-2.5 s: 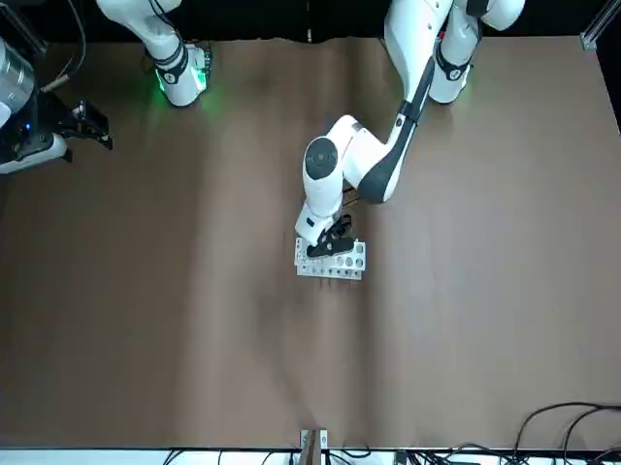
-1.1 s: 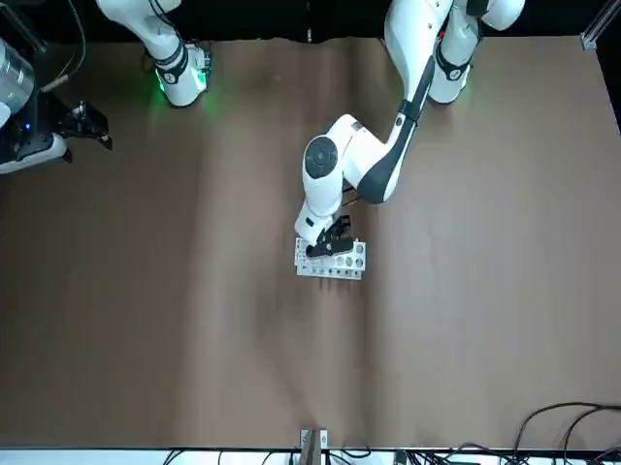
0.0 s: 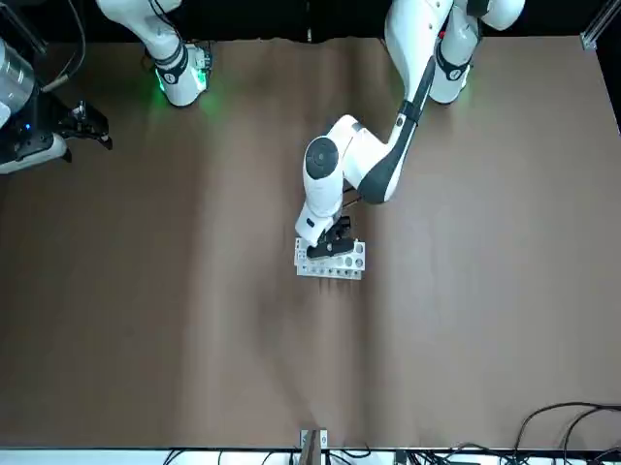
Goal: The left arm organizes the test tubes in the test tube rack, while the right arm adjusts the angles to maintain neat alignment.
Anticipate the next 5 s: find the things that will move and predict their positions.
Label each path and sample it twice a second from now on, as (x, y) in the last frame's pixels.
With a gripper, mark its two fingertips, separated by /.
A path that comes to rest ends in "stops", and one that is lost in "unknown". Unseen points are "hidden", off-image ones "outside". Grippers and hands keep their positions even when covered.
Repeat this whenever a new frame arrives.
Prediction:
right gripper: (318, 240)/(327, 242) (320, 241)/(325, 242) (320, 241)/(325, 242) (320, 241)/(325, 242) (320, 241)/(325, 242) (320, 241)/(325, 242) (320, 241)/(325, 242) (319, 240)/(324, 241) (318, 238)/(323, 239) (316, 234)/(321, 235) (315, 230)/(320, 231)

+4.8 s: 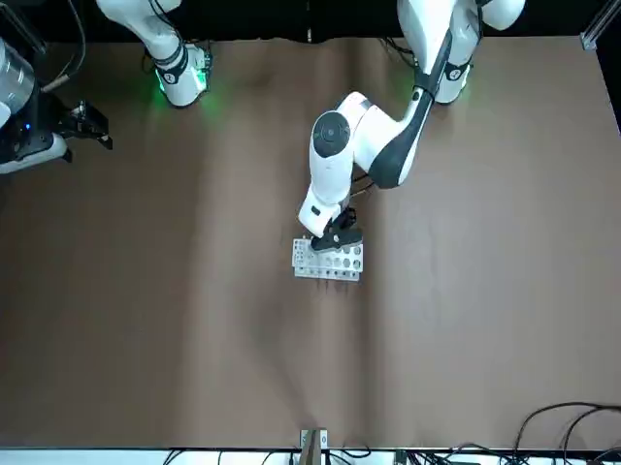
right gripper: (315, 232)/(320, 232) (314, 228)/(319, 230) (312, 225)/(317, 227) (311, 225)/(316, 227) (310, 231)/(315, 232) (310, 235)/(315, 237) (309, 235)/(313, 237) stops

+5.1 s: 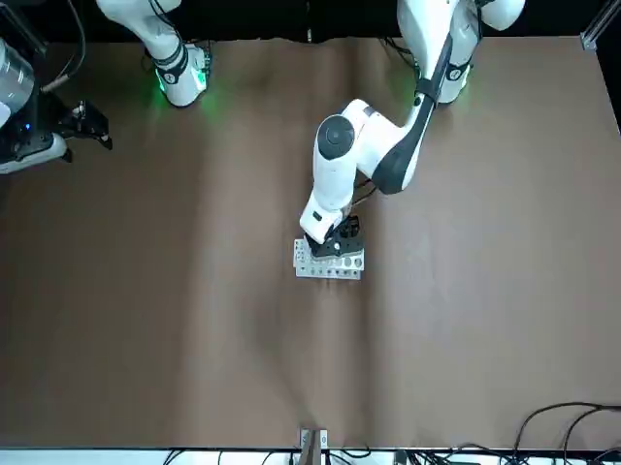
left gripper: (112, 149)/(71, 162) (124, 146)/(87, 159) (187, 146)/(159, 162) (248, 169)/(224, 183) (282, 201)/(260, 210) (305, 229)/(284, 233) (314, 251)/(295, 251) (320, 267)/(302, 265) (324, 262)/(310, 261) (327, 259)/(316, 258) (328, 256)/(320, 256)
right gripper: (306, 239)/(320, 244) (323, 235)/(342, 242) (387, 210)/(414, 218) (456, 184)/(491, 193) (518, 156)/(559, 169) (547, 146)/(591, 158) (537, 156)/(582, 162) (525, 163)/(569, 166) stops

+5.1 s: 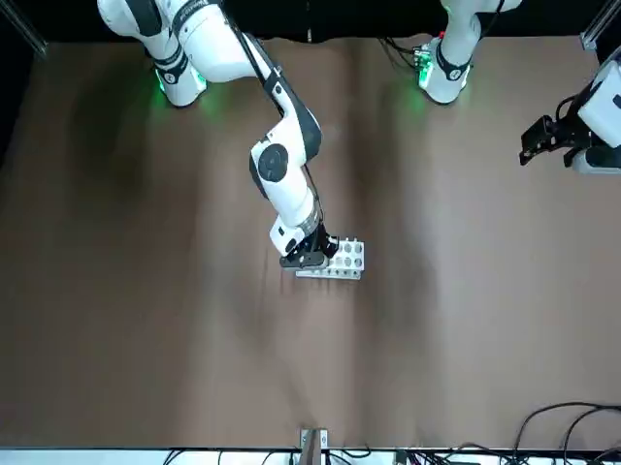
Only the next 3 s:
left gripper: (328, 256)/(321, 256) (328, 257)/(320, 257) (321, 256)/(308, 256) (276, 241)/(254, 241) (189, 216)/(153, 222) (120, 199)/(79, 208) (106, 184)/(65, 192)

